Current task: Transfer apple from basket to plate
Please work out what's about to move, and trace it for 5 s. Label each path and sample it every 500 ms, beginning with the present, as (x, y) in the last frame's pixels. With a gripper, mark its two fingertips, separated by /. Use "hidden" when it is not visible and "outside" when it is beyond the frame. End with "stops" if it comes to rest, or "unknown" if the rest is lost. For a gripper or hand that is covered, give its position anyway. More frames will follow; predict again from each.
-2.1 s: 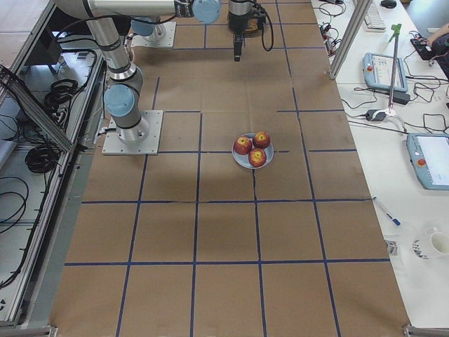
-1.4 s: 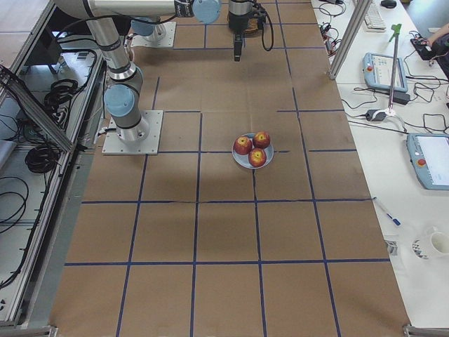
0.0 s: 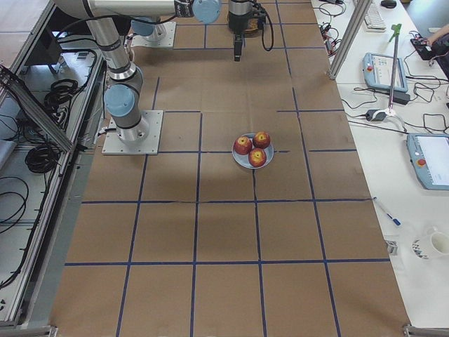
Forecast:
red-yellow apple: hidden hidden hidden hidden hidden hidden hidden hidden hidden (248, 32) (246, 52)
robot's left gripper: outside outside/(238, 4) (251, 4)/(248, 12) (253, 14)/(249, 22) (250, 21)/(246, 28) (248, 23)/(244, 30) (247, 22)/(243, 29) (246, 24)/(243, 29) (249, 20)/(247, 24) (249, 32)/(249, 37) (247, 54)/(248, 60)

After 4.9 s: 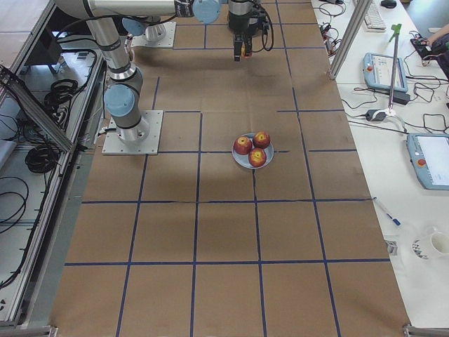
red-yellow apple: (246, 51) (246, 60) (246, 69) stops
robot's left gripper: (246, 52)/(247, 58) (246, 69)/(247, 75) (248, 72)/(249, 78) (248, 72)/(248, 79) (247, 72)/(247, 79) (247, 70)/(247, 79) (250, 65)/(251, 76) (253, 46)/(253, 56) (253, 19)/(252, 27) (251, 2)/(249, 9) outside/(247, 7)
robot's right gripper: (237, 47)/(237, 61) (237, 47)/(237, 61) (237, 47)/(237, 61) (237, 47)/(237, 61) (237, 47)/(237, 61) (237, 47)/(237, 61) (237, 47)/(237, 61) (237, 47)/(237, 61) (238, 47)/(237, 61) (243, 44)/(242, 57) (251, 37)/(250, 49)

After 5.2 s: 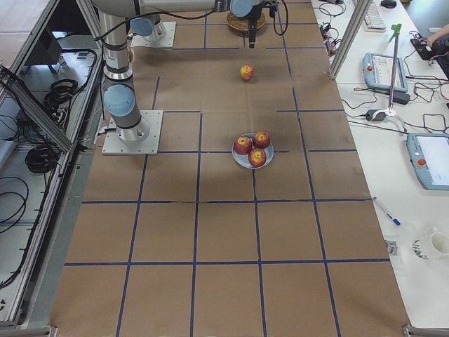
red-yellow apple: (246, 72) (246, 72) (246, 72) (246, 72) (246, 72) (250, 76) (257, 83) (260, 102) (258, 130) (257, 139) (256, 141)
robot's left gripper: (247, 0)/(245, 7) outside/(241, 5) outside/(236, 4) stops
robot's right gripper: (252, 37)/(252, 49) (251, 44)/(250, 55) (252, 57)/(252, 68) (250, 65)/(250, 76) (248, 69)/(248, 78) (251, 66)/(251, 73) (259, 66)/(259, 73) (261, 102)/(264, 110) (257, 129)/(261, 139) (256, 138)/(259, 148) (256, 137)/(259, 147)

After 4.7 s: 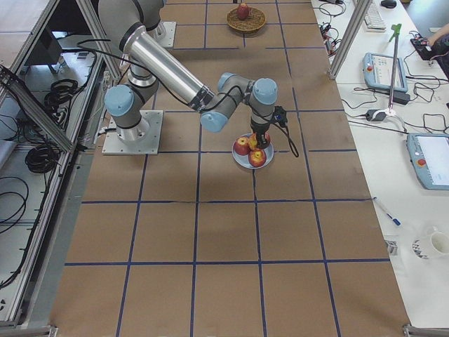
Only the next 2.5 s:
robot's right gripper: (256, 138)/(259, 148) (256, 135)/(260, 147) (258, 126)/(265, 142) (261, 93)/(267, 110) (249, 59)/(251, 74) (240, 50)/(241, 63)

